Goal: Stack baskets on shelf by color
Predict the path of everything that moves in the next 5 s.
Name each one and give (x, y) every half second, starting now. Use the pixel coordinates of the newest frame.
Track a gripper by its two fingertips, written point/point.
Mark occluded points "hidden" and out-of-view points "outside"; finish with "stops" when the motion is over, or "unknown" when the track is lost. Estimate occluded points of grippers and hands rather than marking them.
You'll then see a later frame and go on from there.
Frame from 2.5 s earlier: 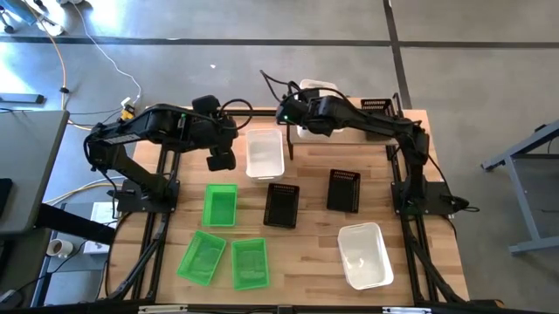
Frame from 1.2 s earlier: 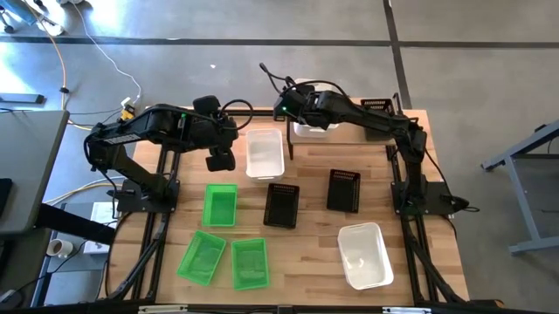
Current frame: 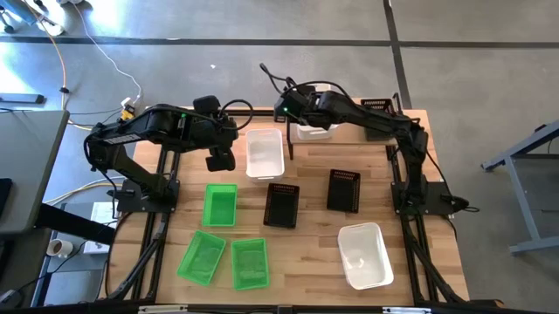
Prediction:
robot's left gripper: (228, 123)/(230, 136) (228, 126)/(230, 139) (227, 126)/(230, 139) (227, 126)/(230, 139) (228, 126)/(230, 139) (228, 126)/(231, 139) (228, 126)/(231, 139) (228, 126)/(230, 139) (225, 129)/(228, 142) (214, 137)/(218, 149) (211, 154)/(215, 165)
robot's right gripper: (292, 112)/(298, 112) (308, 109)/(314, 108) (322, 103)/(328, 102) (336, 90)/(341, 88) (340, 93)/(344, 91) (333, 102)/(337, 100) (330, 105)/(333, 104) (330, 104)/(334, 102) (328, 107)/(332, 105) (304, 156)/(307, 153) (279, 209)/(281, 204)

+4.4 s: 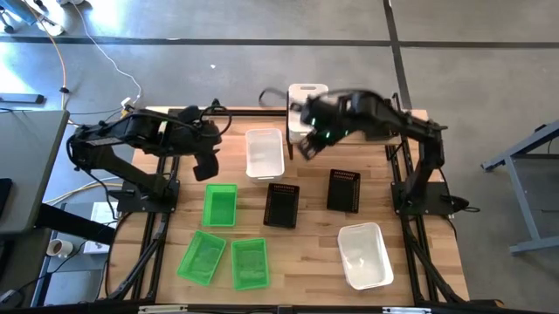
green plastic basket: (202, 257) (202, 257) (202, 257) (202, 257) (202, 257) (202, 257) (202, 257) (201, 257) (203, 263) (219, 242) (236, 221)
robot's left gripper: (215, 136)/(219, 148) (211, 150)/(215, 161) (209, 177)/(212, 189) (197, 206)/(200, 218) (189, 218)/(196, 228) (182, 229)/(190, 235) (187, 236)/(195, 241) (191, 243)/(197, 245) (197, 248)/(197, 249) (199, 236)/(199, 236) (219, 207)/(220, 207)
robot's right gripper: (310, 145)/(314, 142) (283, 200)/(285, 195) (279, 230)/(280, 224) (275, 240)/(275, 234) (273, 242)/(274, 236) (273, 241)/(274, 235) (273, 240)/(273, 234) (273, 240)/(273, 234) (273, 240)/(273, 234) (274, 248)/(274, 242) (257, 253)/(257, 246)

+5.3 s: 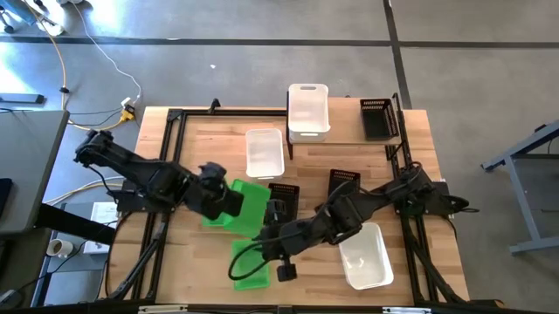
green plastic basket: (245, 208) (257, 194) (259, 190) (260, 193) (261, 195) (276, 182) (291, 169) (306, 156) (328, 116) (354, 98) (362, 98)
robot's left gripper: (236, 193)/(236, 194) (245, 182)/(245, 182) (245, 178)/(245, 178) (246, 178)/(246, 178) (247, 182)/(250, 183) (245, 184)/(250, 188) (245, 170)/(249, 175) (243, 162)/(246, 169) (240, 159)/(243, 166) (236, 139)/(240, 146) (233, 127)/(238, 133)
robot's right gripper: (254, 247)/(254, 240) (254, 230)/(254, 219) (259, 218)/(260, 208) (263, 211)/(263, 207) (266, 211)/(266, 211) (277, 217)/(277, 217) (293, 211)/(293, 211) (305, 180)/(305, 180) (323, 141)/(323, 141) (352, 111)/(352, 111) (358, 122)/(358, 122)

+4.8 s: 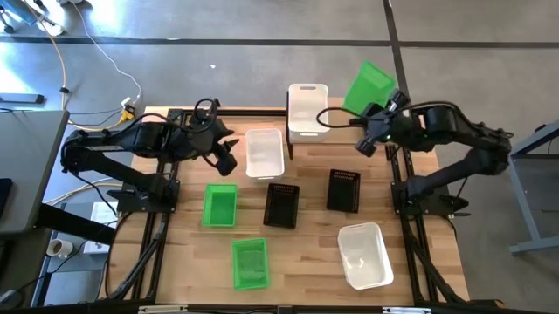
green plastic basket: (370, 91) (350, 109) (347, 116) stops
robot's left gripper: (234, 131)/(239, 138) (231, 123)/(236, 129) (230, 121)/(236, 127) (230, 121)/(236, 127) (231, 122)/(236, 128) (231, 122)/(236, 128) (231, 122)/(236, 128) (228, 125)/(234, 131) (225, 144)/(229, 149) stops
robot's right gripper: (363, 115)/(363, 115) (354, 130)/(354, 130) (354, 135)/(354, 135) (352, 138)/(352, 138) (350, 133)/(350, 133) (349, 135)/(349, 131) (352, 135)/(353, 130) (327, 159)/(328, 155) (298, 189)/(298, 184) (284, 207)/(284, 203) (280, 226)/(281, 217)

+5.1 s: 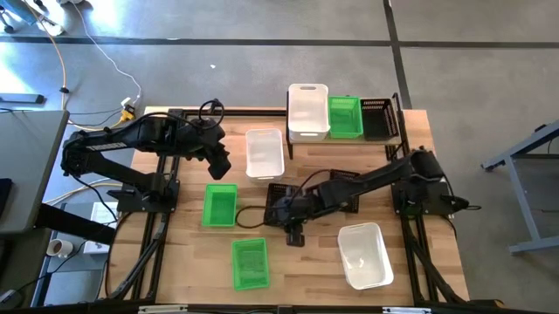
black slotted basket: (281, 206) (281, 206) (284, 205) (288, 205) (300, 192) (330, 157) (363, 125) (380, 112) stops
robot's right gripper: (280, 228)/(281, 219) (283, 234)/(283, 226) (286, 228)/(287, 224) (290, 231)/(290, 231) (305, 216)/(305, 216) (335, 183)/(335, 183) (371, 147)/(371, 147) (388, 139)/(388, 139) (394, 135)/(394, 135) stops

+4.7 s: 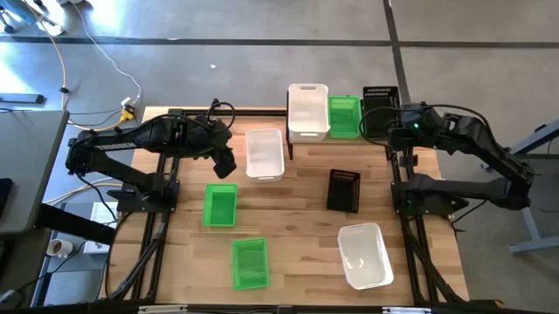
robot's right gripper: (390, 133)/(390, 133) (392, 132)/(392, 132) (391, 132)/(391, 132) (389, 132)/(389, 132) (391, 131)/(391, 127) (392, 128)/(393, 123) (390, 129)/(391, 125) (391, 122)/(394, 118) (388, 123)/(391, 119) (384, 123)/(387, 119) (383, 107)/(387, 104)

